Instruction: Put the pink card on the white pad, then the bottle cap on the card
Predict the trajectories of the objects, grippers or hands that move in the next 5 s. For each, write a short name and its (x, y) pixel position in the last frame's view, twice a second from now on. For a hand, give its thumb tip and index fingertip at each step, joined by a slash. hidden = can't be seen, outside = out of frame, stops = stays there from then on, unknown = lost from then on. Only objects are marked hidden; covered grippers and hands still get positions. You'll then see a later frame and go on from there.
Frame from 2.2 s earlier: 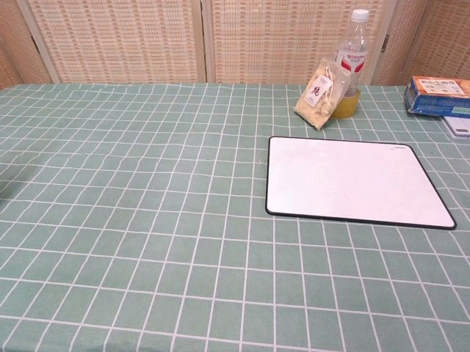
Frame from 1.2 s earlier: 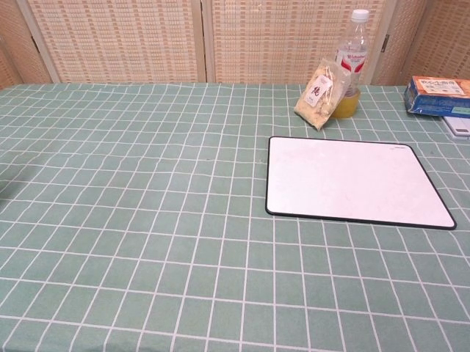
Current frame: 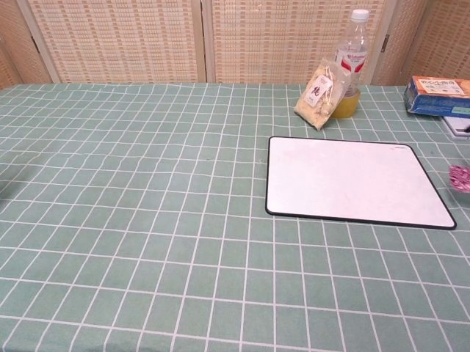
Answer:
pink patterned card: (468, 180) (378, 153) (358, 167) stops
right robot hand: outside (396, 167)/(380, 141) (378, 176)/(358, 147) (427, 159)/(405, 128) outside outside outside outside outside outside outside

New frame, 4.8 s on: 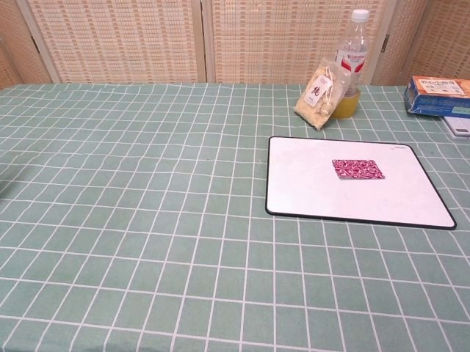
white bottle cap: hidden hidden hidden hidden hidden hidden (406, 153) (381, 154) (366, 160) (361, 167) (359, 171)
right robot hand: outside outside outside outside outside outside (405, 162)/(402, 145) (380, 163)/(377, 147) (365, 169)/(363, 153) (369, 166)/(360, 146) (373, 164)/(359, 141)

